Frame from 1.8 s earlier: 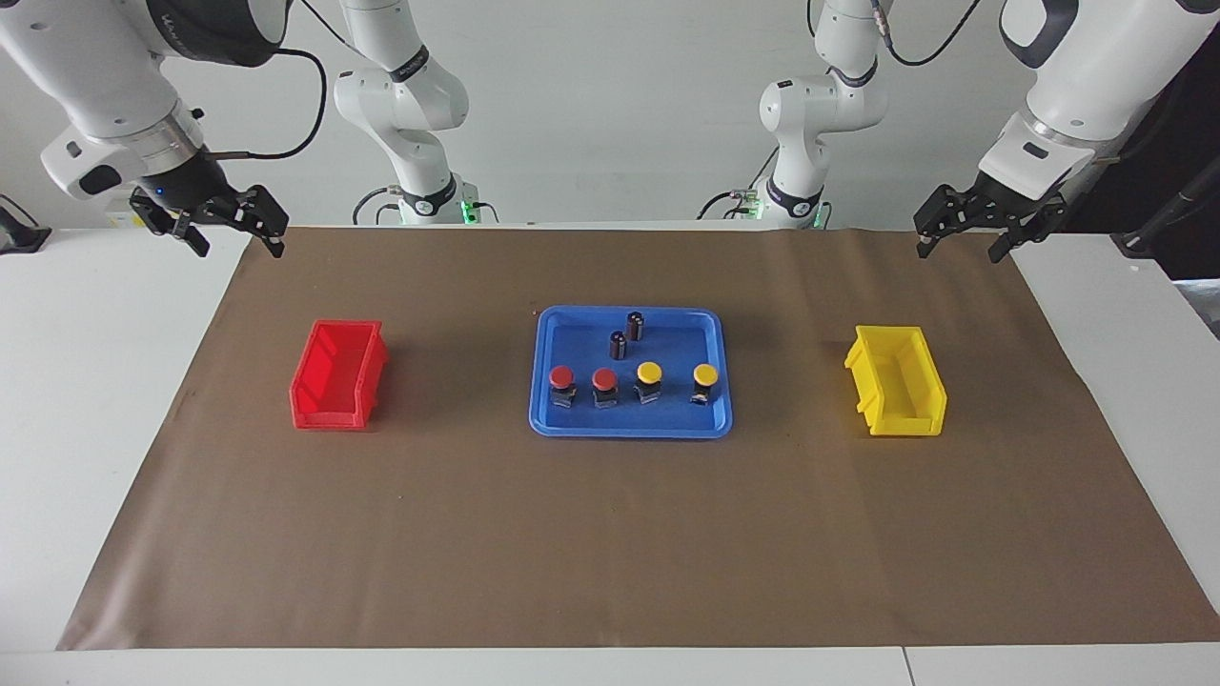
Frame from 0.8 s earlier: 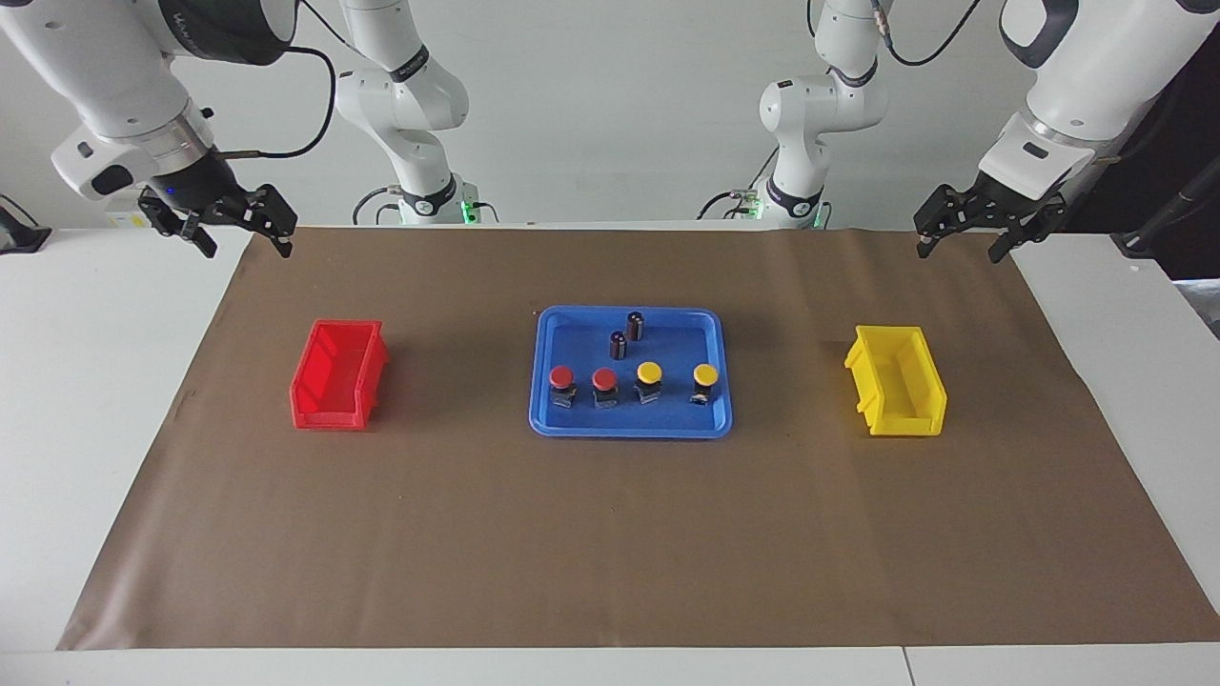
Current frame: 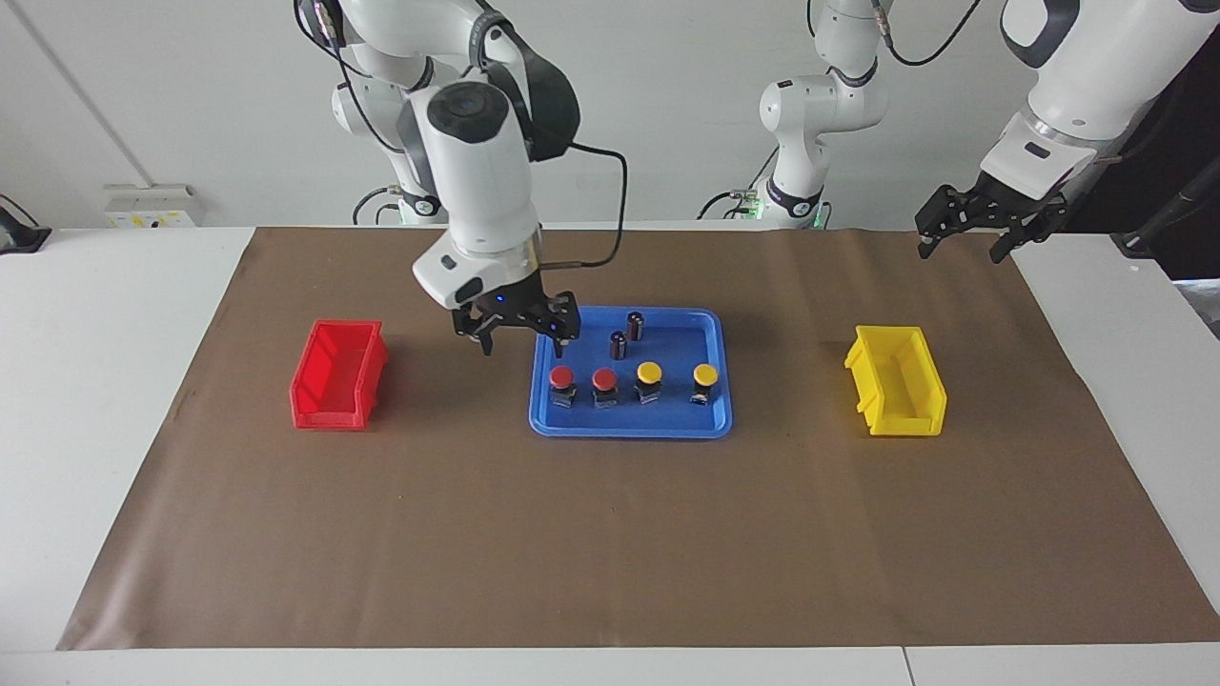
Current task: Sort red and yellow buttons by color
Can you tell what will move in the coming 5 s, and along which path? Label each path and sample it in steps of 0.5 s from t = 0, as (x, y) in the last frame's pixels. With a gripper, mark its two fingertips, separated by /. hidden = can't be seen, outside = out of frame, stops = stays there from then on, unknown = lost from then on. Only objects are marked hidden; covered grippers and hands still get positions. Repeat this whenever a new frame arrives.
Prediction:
red push button: (562, 385) (562, 385) (562, 385) (562, 385) (560, 385) (552, 384) (464, 361) (362, 345) (328, 344) (339, 349) (344, 353)
robot's left gripper: (929, 252)/(996, 256) (933, 252)/(999, 255) (928, 251)/(993, 253) (926, 250)/(990, 253) (931, 253)/(995, 255) (934, 258)/(998, 259) (797, 311)/(835, 307) (710, 362)/(745, 356) (692, 372)/(731, 365) (686, 384)/(724, 376) (693, 386)/(712, 381)
robot's right gripper: (495, 353)/(560, 355) (521, 373)/(577, 376) (527, 373)/(576, 374) (533, 380)/(578, 381) (538, 380)/(574, 381) (544, 382)/(567, 382) (434, 353)/(460, 352) (301, 325)/(328, 321) (310, 339)/(335, 335) (328, 353)/(352, 349) (324, 354)/(358, 349)

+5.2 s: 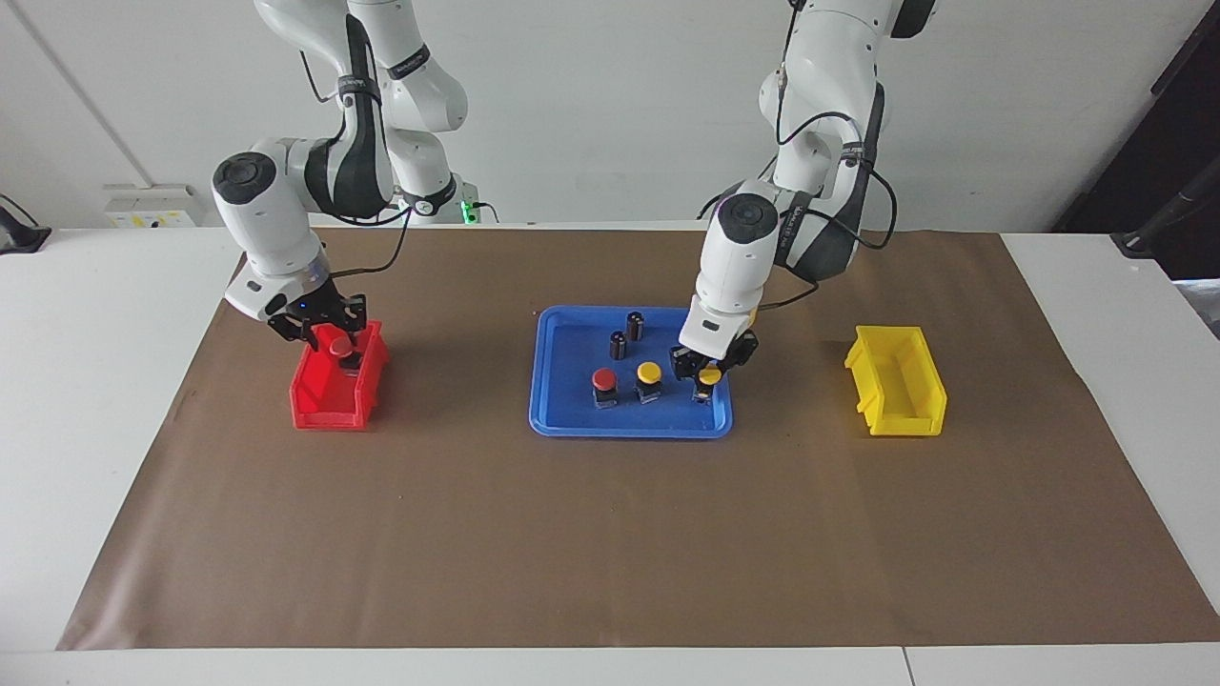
red push button: (604, 387) (604, 387) (604, 387) (604, 387) (604, 387) (604, 387) (586, 382) (529, 367) (395, 348) (333, 369) (326, 373)
yellow push button: (707, 383) (785, 365) (915, 375) (916, 373) (902, 363) (895, 359) stops
robot's left gripper: (696, 384)/(716, 379) (774, 362)/(796, 358) (906, 371)/(930, 371) (909, 368)/(931, 369) (893, 360)/(914, 361) (886, 357)/(906, 358) (884, 356)/(914, 358) (903, 330)/(957, 332) (745, 351)/(800, 344) (645, 379)/(695, 368) (628, 380)/(676, 368)
robot's right gripper: (317, 348)/(353, 343) (393, 344)/(446, 341) (591, 379)/(647, 379) (588, 393)/(633, 393) (584, 392)/(622, 393) (585, 389)/(621, 389) (590, 389)/(615, 389) (556, 378)/(580, 378) (347, 340)/(376, 338) (313, 372)/(340, 368) (308, 376)/(334, 372)

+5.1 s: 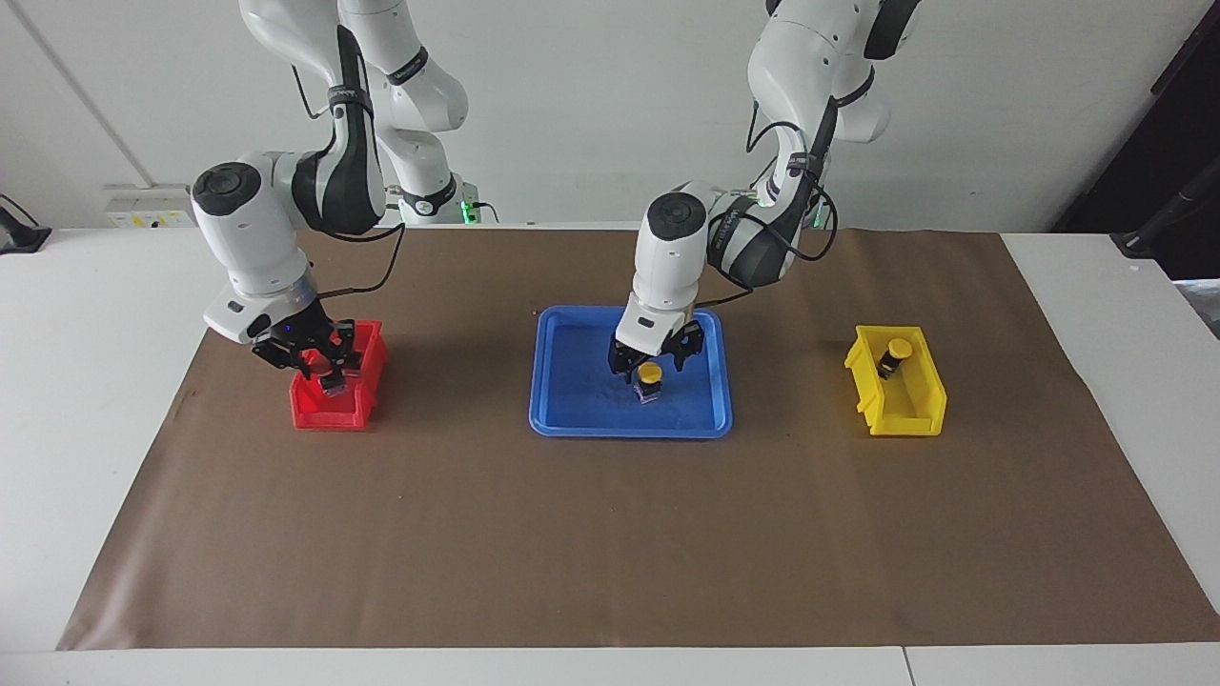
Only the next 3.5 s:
yellow push button: (648, 381) (648, 381) (683, 378) (808, 367) (889, 375) (915, 392) (908, 399) (904, 402)
robot's left gripper: (628, 380)/(676, 369) (637, 383)/(663, 376) (653, 381)/(674, 374) (807, 359)/(832, 355) (942, 365)/(968, 364) (920, 387)/(945, 387) (903, 397)/(927, 397) (895, 397)/(931, 397)
robot's right gripper: (310, 377)/(336, 373) (324, 388)/(348, 384) (311, 385)/(352, 379) (266, 338)/(332, 329) (223, 249)/(295, 247) (190, 246)/(260, 249) stops

